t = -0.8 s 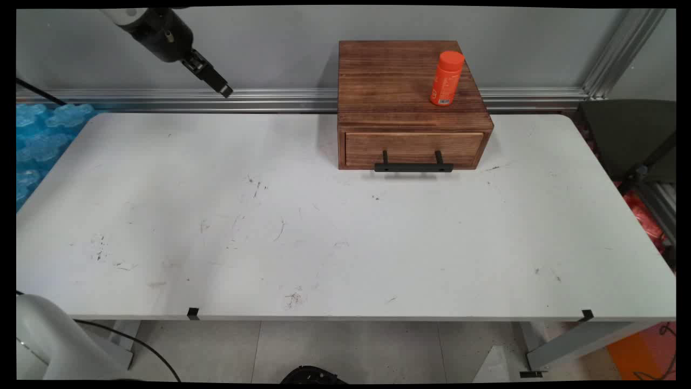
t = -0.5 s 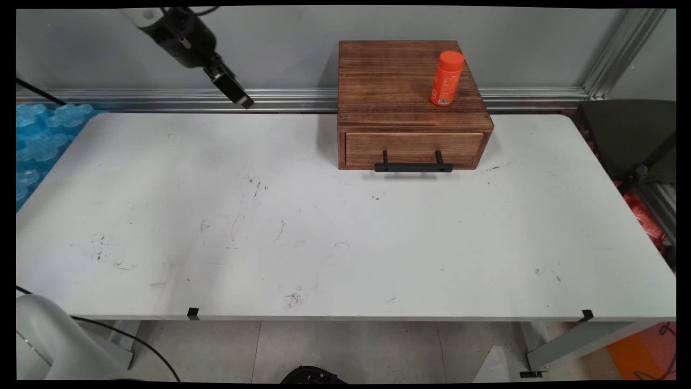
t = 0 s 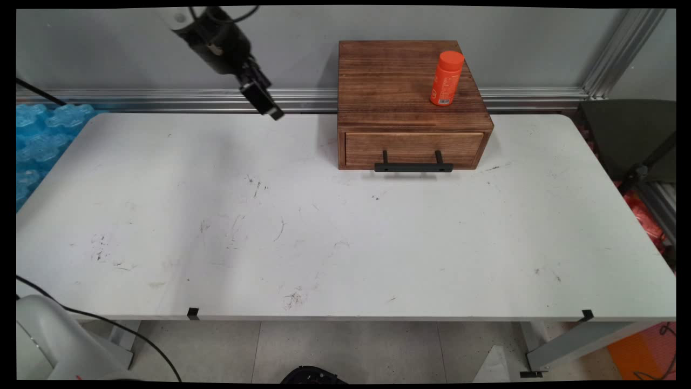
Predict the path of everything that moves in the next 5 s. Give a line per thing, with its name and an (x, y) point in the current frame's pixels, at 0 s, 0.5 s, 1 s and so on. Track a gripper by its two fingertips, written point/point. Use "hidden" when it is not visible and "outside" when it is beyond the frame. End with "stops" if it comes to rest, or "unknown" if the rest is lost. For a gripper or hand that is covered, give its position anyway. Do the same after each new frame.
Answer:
wooden drawer with black handle: (408, 117) (408, 117) (408, 117) (408, 117) (408, 117) (408, 117) (409, 119) (410, 128) (412, 139) (415, 154) (418, 169)
black robot gripper: (279, 116)/(266, 108) (316, 129)/(303, 121) (347, 146)/(335, 134) (374, 165)/(364, 147) (400, 183)/(391, 160) (408, 194)/(400, 165) (412, 206)/(405, 172) (416, 223)/(407, 185) (413, 242)/(406, 200) (412, 266)/(405, 220) (412, 289)/(404, 240)

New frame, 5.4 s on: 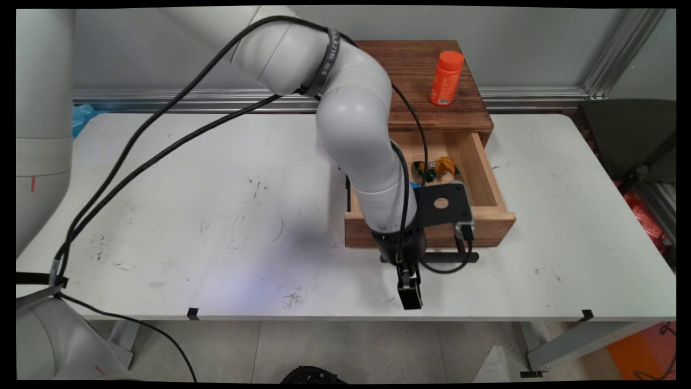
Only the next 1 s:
wooden drawer with black handle: (420, 179) (422, 188) (423, 197)
green and orange snack packet: (436, 171) (438, 178) (440, 186)
blue packet: (413, 192) (415, 201) (417, 211)
black robot gripper: (412, 307)/(405, 255) (415, 323)/(407, 268) (418, 339)/(409, 281)

